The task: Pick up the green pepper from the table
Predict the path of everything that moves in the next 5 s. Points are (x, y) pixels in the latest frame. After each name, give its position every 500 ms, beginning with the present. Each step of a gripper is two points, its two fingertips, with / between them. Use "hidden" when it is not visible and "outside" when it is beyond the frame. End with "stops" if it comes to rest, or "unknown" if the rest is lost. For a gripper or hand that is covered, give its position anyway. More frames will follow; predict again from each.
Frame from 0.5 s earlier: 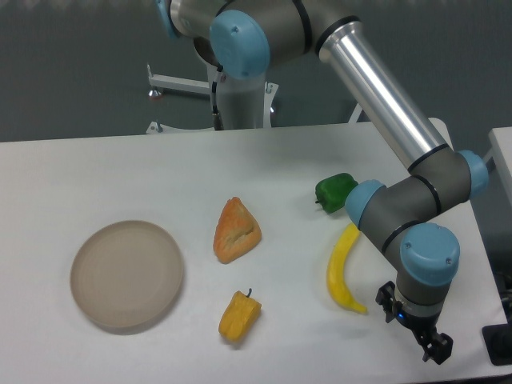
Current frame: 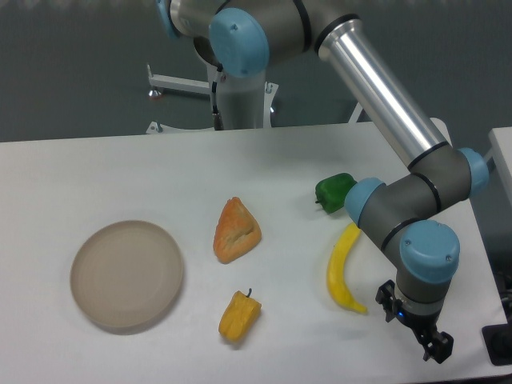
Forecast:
green pepper: (336, 192) (336, 192) (336, 192) (336, 192) (336, 192) (336, 192) (336, 192) (336, 192) (334, 192) (339, 192) (359, 196)
gripper: (427, 355)/(392, 320) (417, 334)/(382, 299) (386, 285)/(353, 250) (354, 237)/(327, 203) (360, 204)/(338, 171) (360, 196)/(337, 163) (359, 198)/(336, 167) (353, 197)/(330, 166) (349, 200)/(328, 171) (348, 194)/(340, 184) (371, 196)/(363, 187)

